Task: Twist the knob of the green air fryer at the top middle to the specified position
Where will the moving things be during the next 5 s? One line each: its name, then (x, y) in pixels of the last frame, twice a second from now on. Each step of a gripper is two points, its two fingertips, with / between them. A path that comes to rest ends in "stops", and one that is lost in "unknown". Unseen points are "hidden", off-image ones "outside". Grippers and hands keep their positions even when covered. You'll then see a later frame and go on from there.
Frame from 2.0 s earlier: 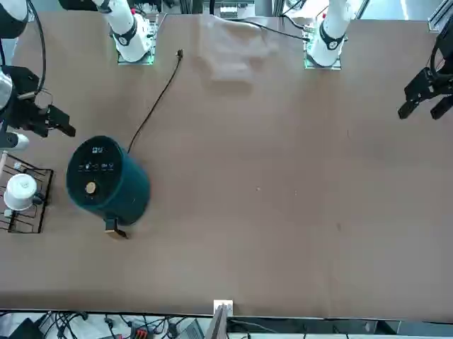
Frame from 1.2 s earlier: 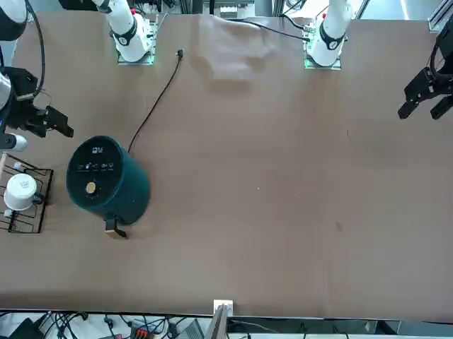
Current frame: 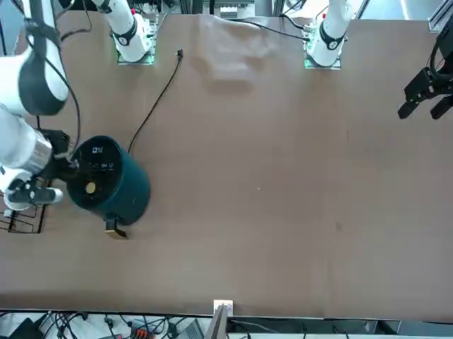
left gripper: (93, 170)/(89, 175) (97, 181)/(89, 184) (97, 185)/(88, 187) (97, 186)/(87, 188) (95, 187)/(87, 189) (94, 188)/(87, 189) (94, 187)/(87, 189) (94, 186)/(87, 190) stops

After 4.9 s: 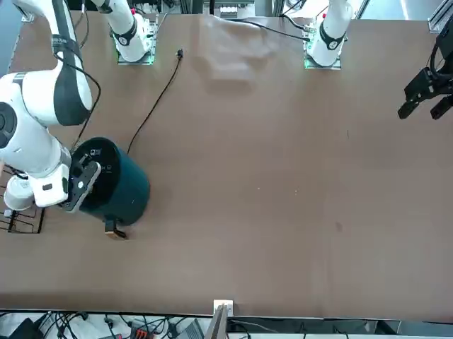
left gripper: (91, 186)/(88, 193) (91, 186)/(88, 193) (91, 186)/(88, 193) (93, 182)/(88, 194) (94, 158)/(87, 172) (91, 148)/(84, 157) (83, 147)/(78, 151) (78, 142)/(73, 147) (72, 137)/(68, 142) stops

